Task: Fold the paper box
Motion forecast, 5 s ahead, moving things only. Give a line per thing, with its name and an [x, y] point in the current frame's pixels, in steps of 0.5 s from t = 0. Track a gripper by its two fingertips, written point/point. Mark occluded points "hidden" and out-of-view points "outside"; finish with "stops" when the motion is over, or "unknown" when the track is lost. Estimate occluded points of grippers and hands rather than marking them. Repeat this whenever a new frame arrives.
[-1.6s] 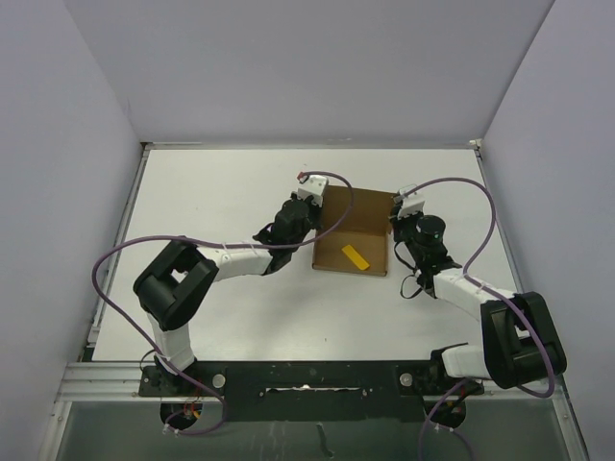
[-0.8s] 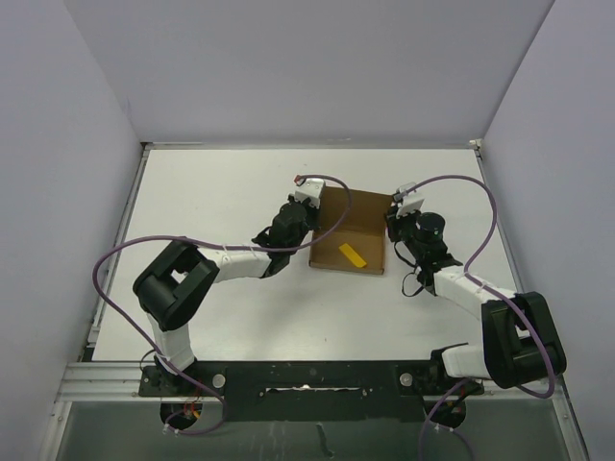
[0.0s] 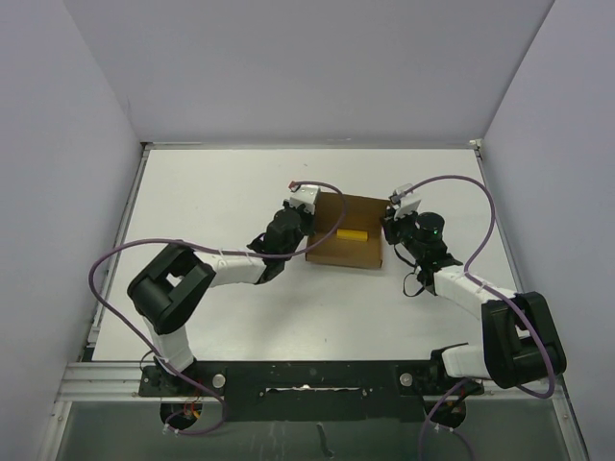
brown paper box: [347, 231] [346, 232] [344, 233] [344, 233] [345, 231] [345, 233] [348, 238] [352, 245] [357, 251] [358, 253] [358, 256]
yellow block: [352, 234] [350, 235] [349, 236] [349, 236] hidden hidden hidden hidden [360, 259] stops
robot's left gripper: [313, 206]/[314, 207] [311, 208]/[313, 209] [310, 210]/[312, 211] [310, 211]/[312, 211] [308, 217]/[309, 217] [306, 224]/[308, 224] [308, 228]/[309, 228] [315, 231]/[316, 232] [318, 233]/[320, 233] stops
robot's right gripper: [380, 218]/[384, 216] [379, 219]/[382, 217] [377, 219]/[381, 218] [377, 220]/[381, 218] [375, 224]/[378, 223] [371, 231]/[376, 227] [369, 241]/[380, 230] [382, 250]/[391, 237] [386, 263]/[402, 243] [401, 256]/[415, 229] [381, 247]/[389, 227]

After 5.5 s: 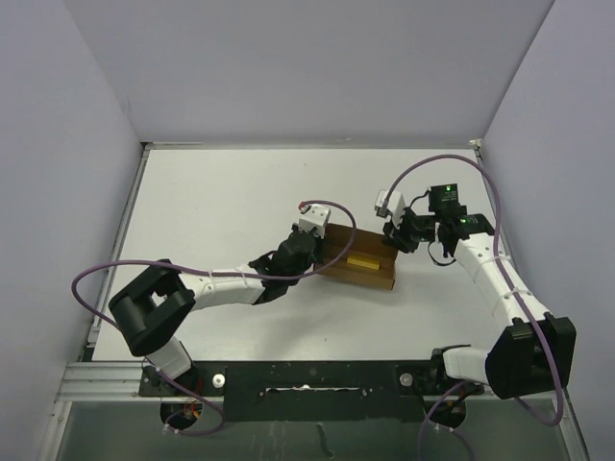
brown paper box: [357, 256] [358, 258] [356, 263] [352, 274] [351, 277] [351, 278] stops
robot's left gripper: [322, 235]/[324, 235] [320, 239]/[325, 241] [297, 247]/[313, 254] [289, 248]/[306, 254] [307, 249]/[322, 255] [324, 261]/[328, 263] [320, 270]/[324, 271] [320, 272]/[324, 273] [321, 272]/[326, 274] [309, 257]/[325, 261] [293, 271]/[309, 268]
robot's right gripper: [383, 241]/[385, 236] [385, 241]/[385, 239] [384, 246]/[385, 243] [378, 275]/[379, 269] [376, 299]/[374, 282] [375, 303]/[373, 284] [375, 293]/[374, 274] [378, 285]/[379, 284] [380, 286]/[381, 284] [390, 266]/[398, 258] [388, 266]/[393, 265]

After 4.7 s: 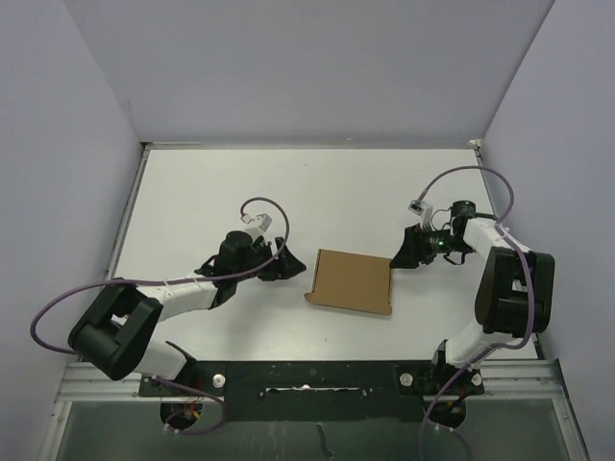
brown paper box: [352, 282] [351, 282] [358, 292] [366, 294] [366, 294] [366, 294] [355, 280] [342, 265] [338, 260] [339, 257] [341, 255]
robot's left gripper: [288, 267]/[305, 267] [295, 275]/[312, 272] [304, 276]/[322, 271] [310, 284]/[328, 276] [326, 292]/[339, 281] [331, 285]/[335, 280] [322, 278]/[326, 272] [311, 265]/[313, 257] [311, 263]/[312, 255] [311, 263]/[312, 254] [311, 261]/[311, 248]
robot's right gripper: [390, 265]/[398, 261] [387, 268]/[391, 267] [388, 266]/[390, 267] [391, 266]/[392, 266] [391, 265]/[392, 266] [391, 266]/[393, 266] [399, 247]/[404, 242] [366, 281]/[368, 243] [359, 285]/[355, 250] [355, 275]/[351, 253] [353, 264]/[352, 254]

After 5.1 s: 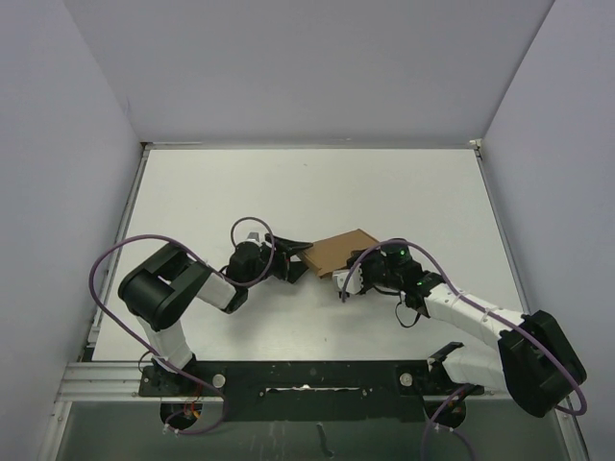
brown paper box: [341, 255] [343, 250] [342, 250] [341, 250] [343, 241] [346, 227] [346, 215] [338, 215] [336, 216] [329, 217] [321, 219]
robot's left gripper: [311, 261]/[312, 245] [304, 260]/[305, 234] [272, 256]/[291, 252] [270, 271]/[293, 267] [278, 266]/[301, 258] [287, 256]/[303, 247] [300, 234]/[308, 227] [307, 224]/[312, 217] [312, 220]/[313, 216] [314, 219]/[314, 216] [301, 218]/[301, 215]
robot's right gripper: [353, 263]/[352, 253] [360, 248]/[362, 238] [359, 221]/[363, 213] [346, 244]/[348, 246] [346, 247]/[348, 251] [354, 231]/[355, 234] [357, 213]/[356, 217] [349, 213]/[348, 216] [347, 215]/[346, 219] [347, 216]/[346, 221] [359, 221]/[359, 219]

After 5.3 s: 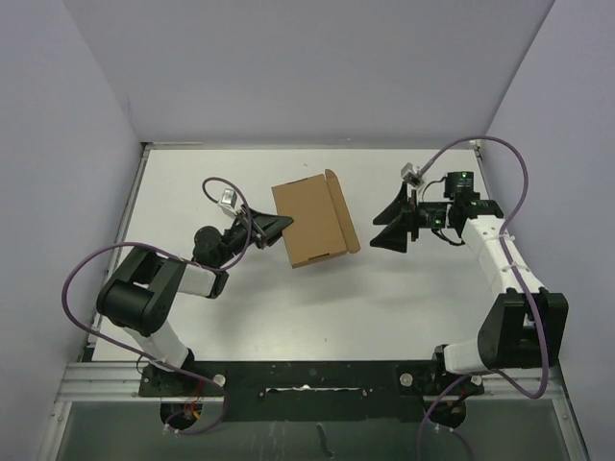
brown paper box: [315, 220] [317, 233] [318, 238] [319, 238] [319, 241] [317, 244] [318, 244] [318, 247] [314, 251] stops
robot's left gripper: [292, 222]/[292, 218] [294, 235]/[293, 231] [295, 238]/[294, 233] [296, 237]/[296, 233] [298, 240]/[298, 235] [296, 239]/[297, 235] [297, 244]/[300, 239] [299, 245]/[303, 242] [295, 245]/[299, 241] stops
robot's right gripper: [370, 242]/[373, 222] [360, 282]/[357, 255] [357, 276]/[355, 264] [353, 274]/[353, 271] [351, 278]/[351, 276] [348, 277]/[348, 275] [348, 282]/[348, 280] [346, 288]/[346, 286] [342, 287]/[342, 286] stops

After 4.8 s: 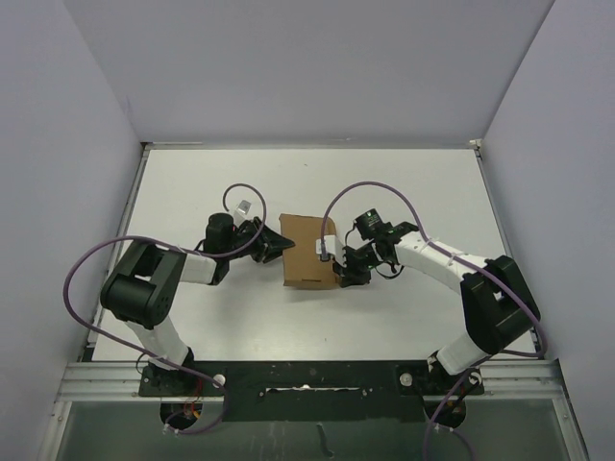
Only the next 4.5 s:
brown paper box: [309, 252] [310, 253] [309, 255] [310, 255] [311, 256] [311, 257] [309, 256] [313, 261] [318, 262] [324, 267]
robot's left gripper: [291, 248]/[294, 243] [291, 248]/[293, 244] [290, 252]/[293, 247] [291, 254]/[294, 250] [294, 251]/[299, 248] [294, 253]/[299, 250] [296, 245]/[302, 244] [302, 248]/[308, 250] [309, 248]/[317, 251] [321, 251]/[329, 255]
robot's right gripper: [341, 285]/[341, 284] [340, 287]/[340, 285] [340, 287]/[340, 285] [337, 292]/[337, 291] [337, 294]/[337, 292] [342, 289]/[341, 280] [366, 251]/[370, 243] [359, 254]/[367, 242] [365, 248]/[373, 238] [367, 248]/[375, 240]

